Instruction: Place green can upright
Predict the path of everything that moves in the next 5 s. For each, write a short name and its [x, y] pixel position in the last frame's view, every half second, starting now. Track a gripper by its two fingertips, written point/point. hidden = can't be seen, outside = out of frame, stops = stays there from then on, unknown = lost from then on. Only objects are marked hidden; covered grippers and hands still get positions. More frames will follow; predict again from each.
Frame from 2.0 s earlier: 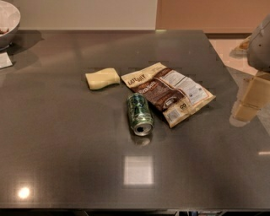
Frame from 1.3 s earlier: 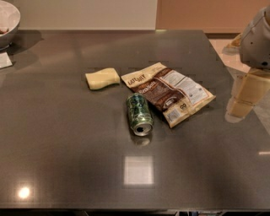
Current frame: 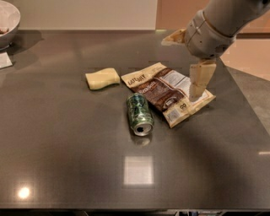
robot gripper: [162, 43]/[193, 100] [141, 49]/[183, 99] [123, 58]/[175, 100] [113, 69]/[172, 103] [105, 81]/[169, 108] [102, 94]/[168, 114] [101, 104]/[168, 119] [101, 108]/[168, 119] [107, 115]/[160, 118] [118, 119]/[154, 119] [122, 116]/[153, 118]

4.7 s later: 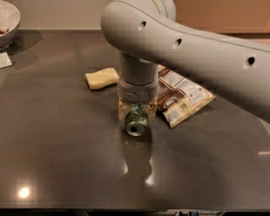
green can: [137, 116] [139, 109] [135, 103] [132, 99] [132, 101] [131, 107] [128, 114] [125, 120] [124, 125] [123, 128] [122, 130]
robot gripper: [121, 121]/[152, 120] [123, 113]/[153, 117] [119, 101]/[147, 113] [116, 91]/[139, 112] [120, 89]/[136, 115] [121, 93]/[131, 120] [121, 97]/[126, 126] [120, 102]/[121, 131] [121, 106]/[119, 135] [121, 111]/[118, 138] [121, 115]/[118, 141]

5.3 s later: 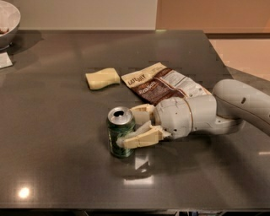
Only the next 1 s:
robot gripper: [121, 116]/[117, 143] [121, 113]/[120, 148] [124, 101]/[133, 168]

